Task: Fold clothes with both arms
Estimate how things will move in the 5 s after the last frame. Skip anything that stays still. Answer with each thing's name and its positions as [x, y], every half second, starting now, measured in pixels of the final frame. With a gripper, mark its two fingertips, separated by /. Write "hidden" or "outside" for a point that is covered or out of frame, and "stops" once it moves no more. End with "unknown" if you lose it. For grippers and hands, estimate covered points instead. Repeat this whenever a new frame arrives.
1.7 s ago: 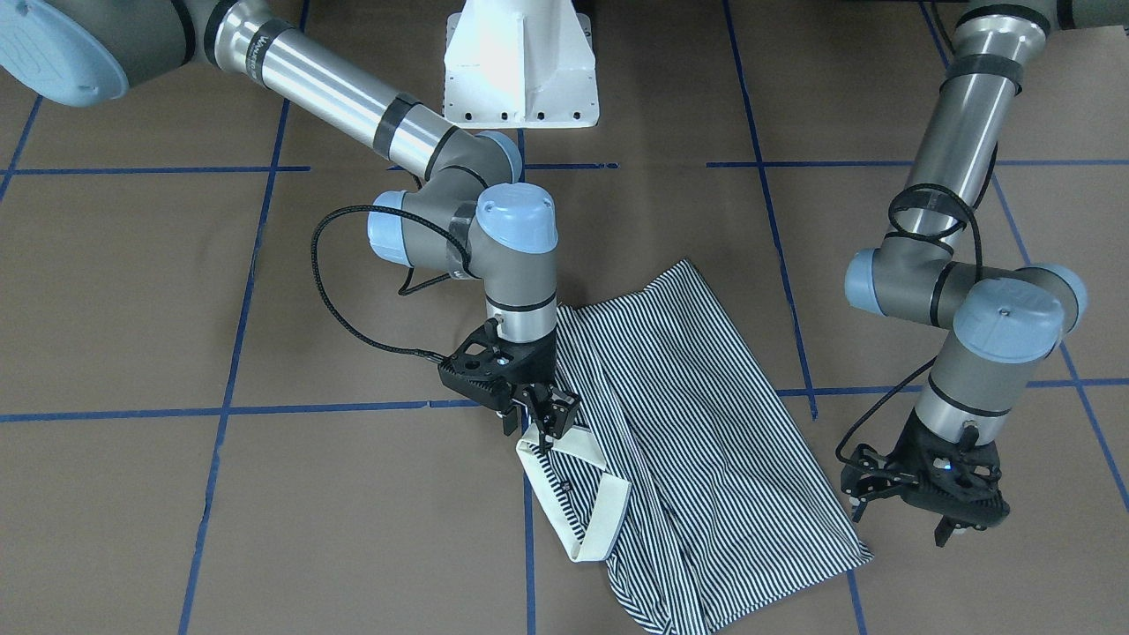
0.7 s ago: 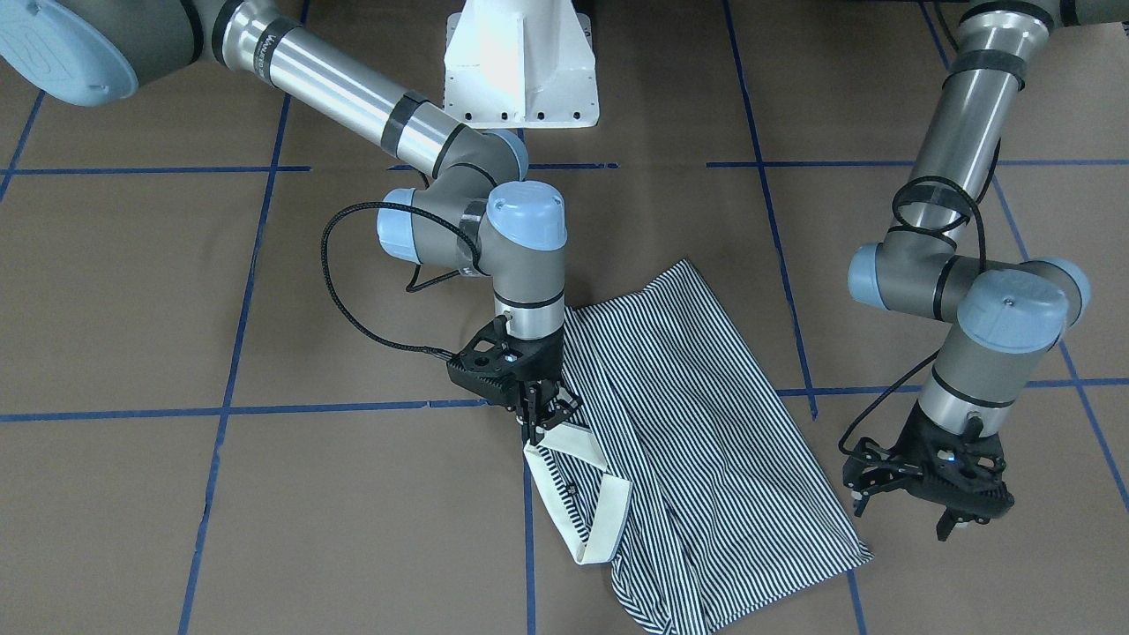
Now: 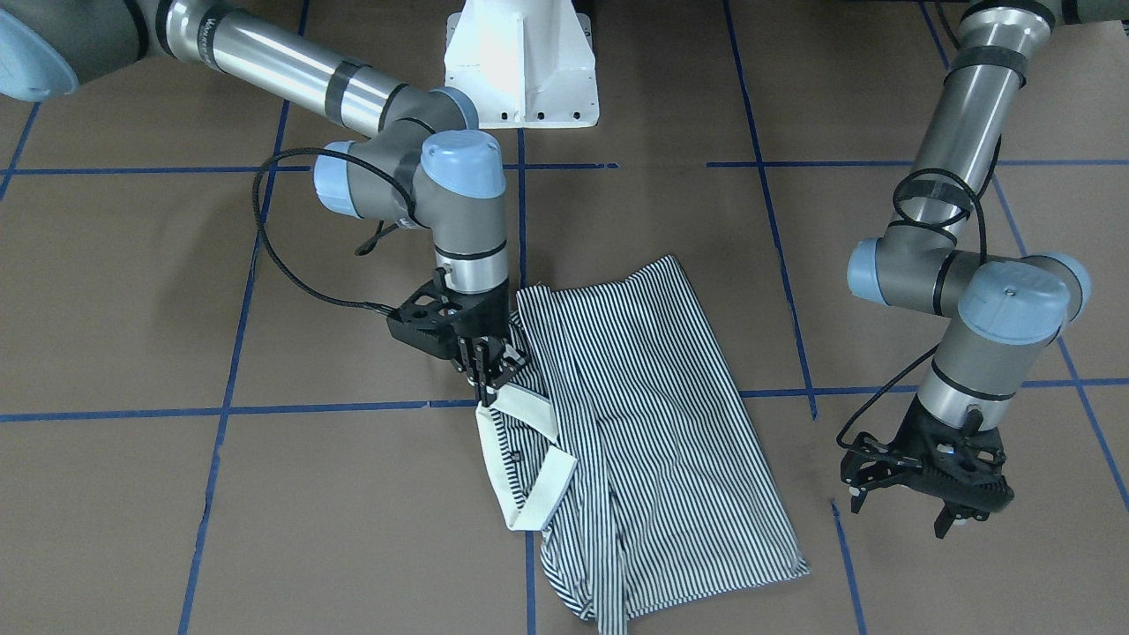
striped shirt with white collar: [639, 444] [583, 421] [543, 404] stops
robot's left gripper: [932, 531]/[855, 507] [927, 529]/[850, 505] [923, 526]/[846, 502] [915, 521]/[839, 496] [908, 517]/[834, 491] [901, 512]/[828, 486] stops
robot's right gripper: [451, 369]/[448, 368] [412, 340]/[408, 338] [403, 321]/[364, 315] [409, 280]/[341, 283] [449, 278]/[381, 288] [463, 275]/[397, 292] [500, 262]/[447, 280] [521, 251]/[476, 270] [516, 242]/[480, 259] [505, 244]/[475, 259] [499, 247]/[485, 255]

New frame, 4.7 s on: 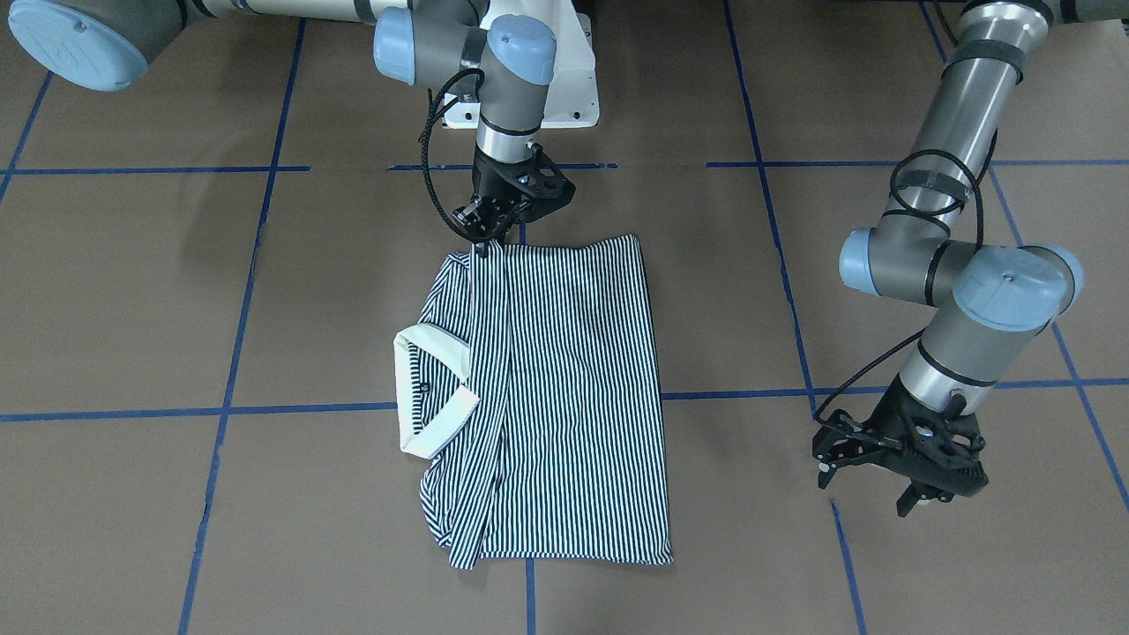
robot's right gripper: [500, 247]/[481, 257] [499, 247]/[485, 254] [498, 248]/[486, 254] [486, 251]/[486, 251] [441, 243]/[440, 243] [436, 235]/[426, 239] [462, 227]/[407, 243] [500, 277]/[447, 294] [485, 292]/[456, 304] [475, 295]/[455, 304] [469, 297]/[459, 301]

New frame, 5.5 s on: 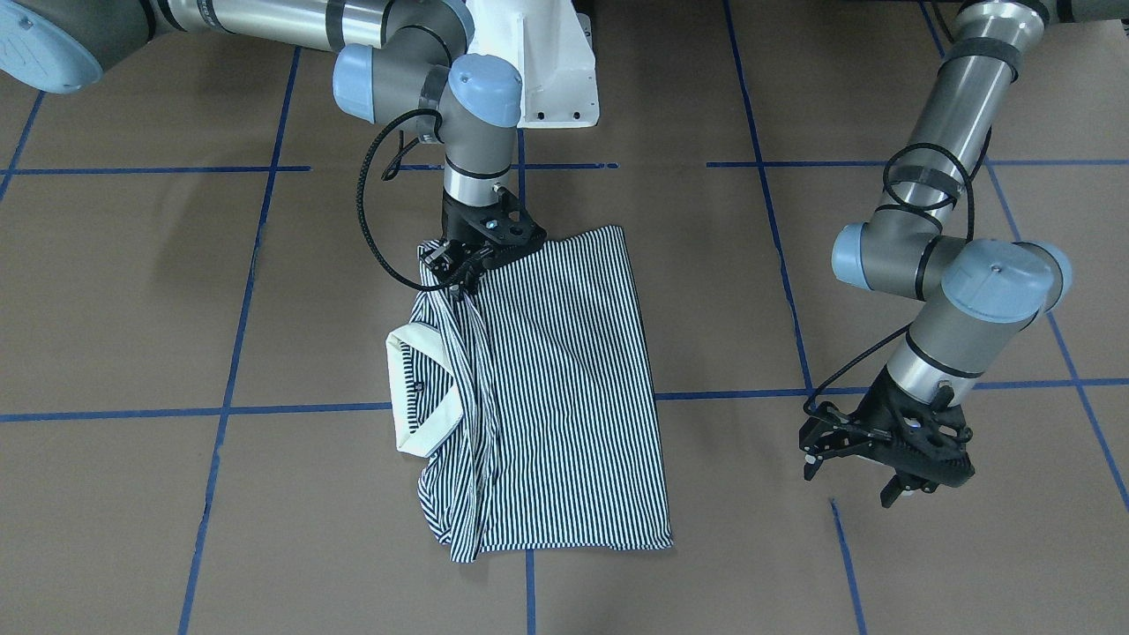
robot's left gripper: [880, 500]/[809, 475] [879, 500]/[809, 475] [878, 500]/[808, 474] [877, 499]/[807, 474] [876, 498]/[806, 473] [840, 463]/[774, 438] [722, 340]/[667, 318] [634, 252]/[604, 246] [621, 240]/[597, 239] stops
robot's right gripper: [472, 293]/[459, 299] [466, 296]/[466, 296] [430, 302]/[430, 302] [403, 287]/[402, 287] [444, 277]/[394, 292] [456, 266]/[391, 280] [428, 256]/[372, 263] [401, 259]/[351, 263] stops

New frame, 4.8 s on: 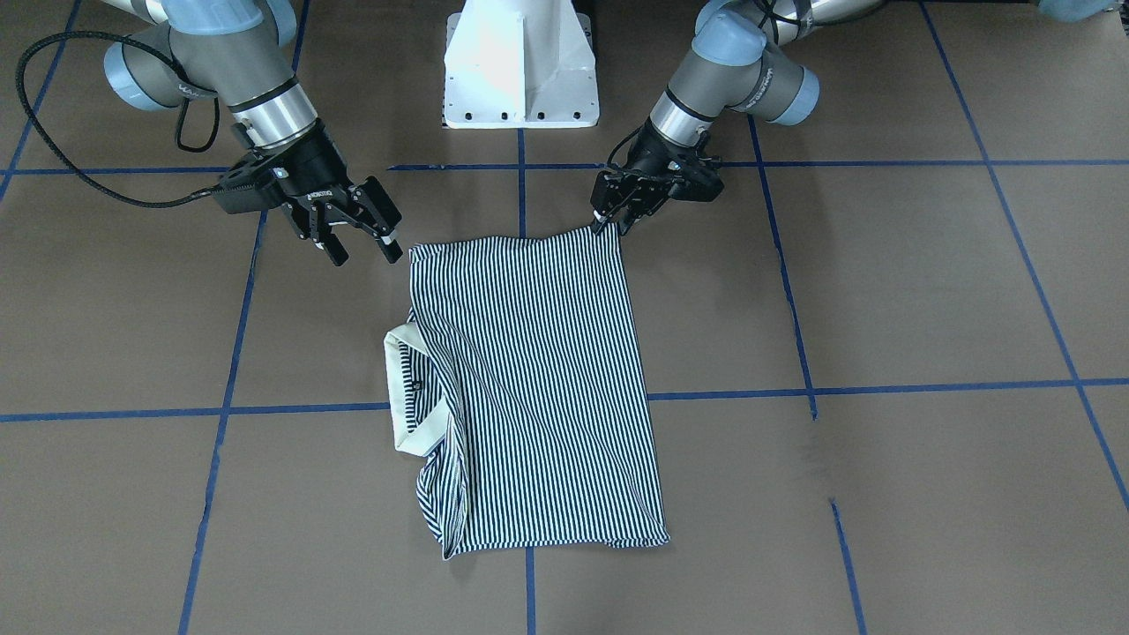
robot's left gripper: [618, 235]/[595, 235] [615, 232]/[592, 231] [606, 233]/[598, 233] [601, 232]/[600, 232] stops
robot's right gripper: [397, 262]/[347, 265] [397, 262]/[347, 265] [397, 262]/[347, 265] [405, 262]/[363, 260] [455, 249]/[423, 238] [476, 261]/[442, 246] [476, 269]/[442, 251] [483, 273]/[449, 255] [482, 274]/[450, 257] [474, 269]/[468, 265] [473, 266]/[471, 265]

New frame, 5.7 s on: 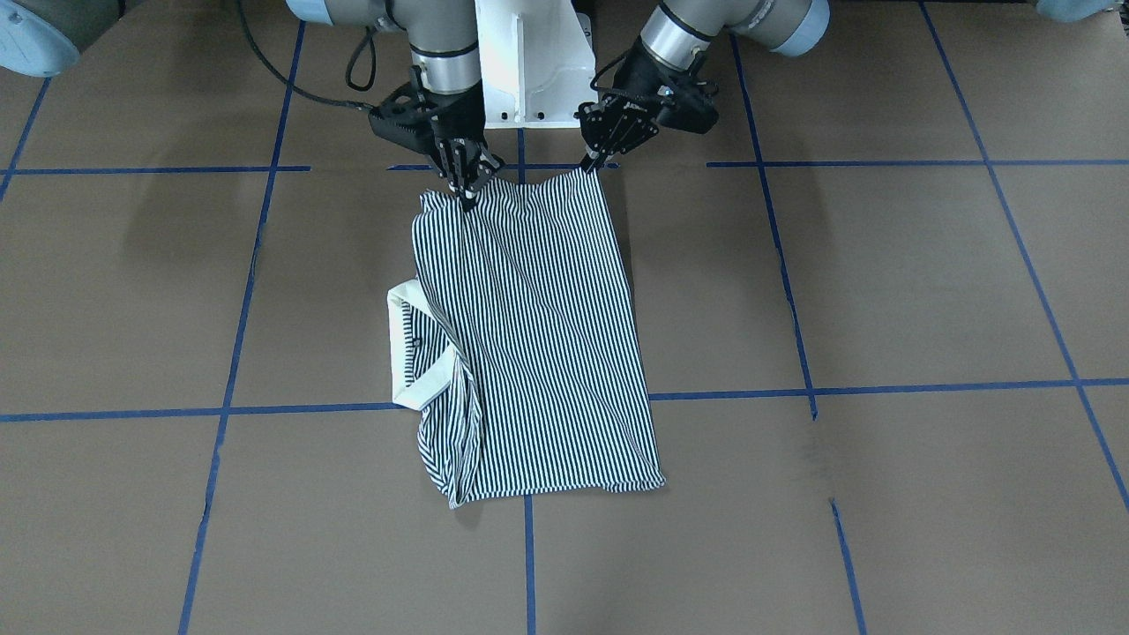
striped shirt with white collar: [526, 339] [517, 290] [514, 286] [515, 313] [515, 327] [514, 331] [513, 333] [513, 333] [513, 335] [511, 340] [510, 344]
robot's left gripper: [587, 164]/[586, 164] [591, 112]/[590, 112] [589, 166]/[588, 166] [602, 249]/[600, 249] [608, 331]/[606, 331] [613, 369]/[612, 369] [631, 373]/[612, 372] [716, 378]/[653, 363] stops
robot's right gripper: [467, 183]/[465, 182] [456, 140]/[454, 140] [456, 212]/[454, 211] [470, 291]/[468, 290] [467, 344]/[465, 343] [460, 368]/[459, 367] [484, 374]/[459, 362] [531, 350]/[471, 333] [540, 332]/[478, 323] [524, 367]/[462, 356] [499, 449]/[434, 433]

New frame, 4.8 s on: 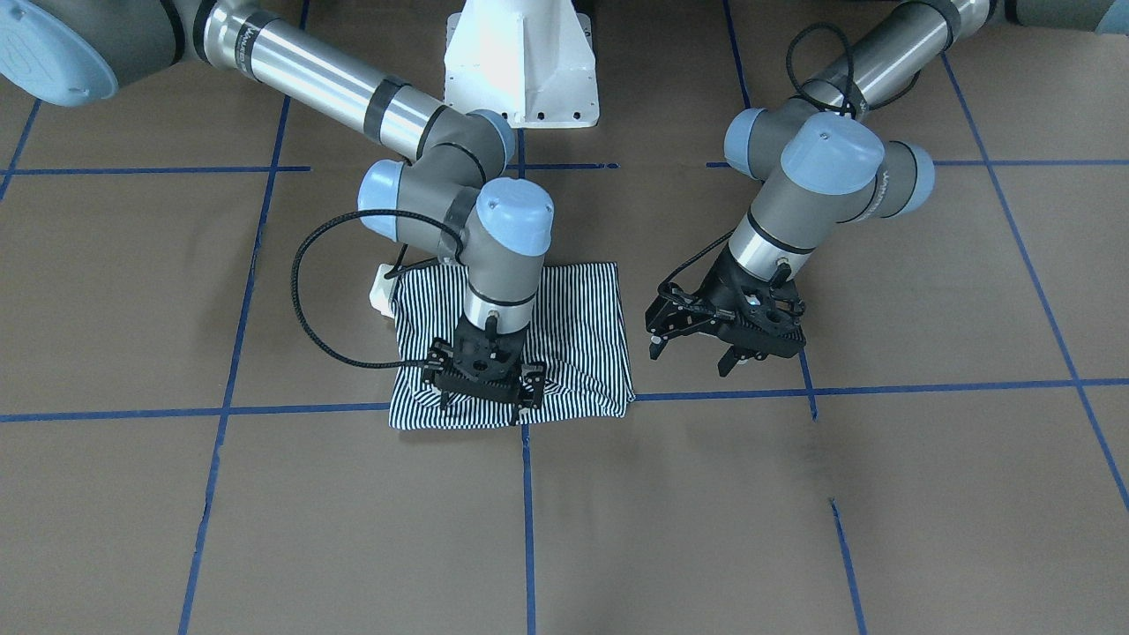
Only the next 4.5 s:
robot's left gripper: [718, 372]/[655, 356] [717, 370]/[654, 354] [711, 362]/[648, 345] [713, 354]/[649, 335] [712, 347]/[648, 325] [709, 344]/[644, 321] [710, 342]/[645, 319] [712, 342]/[646, 318] [719, 328]/[652, 307] [804, 292]/[727, 270]
robot's right gripper: [513, 419]/[449, 405] [486, 477]/[415, 460] [463, 426]/[389, 413] [426, 356]/[355, 350] [451, 316]/[386, 310] [449, 305]/[389, 301] [454, 300]/[395, 295] [455, 304]/[396, 298] [423, 301]/[358, 294] [279, 293]/[195, 295]

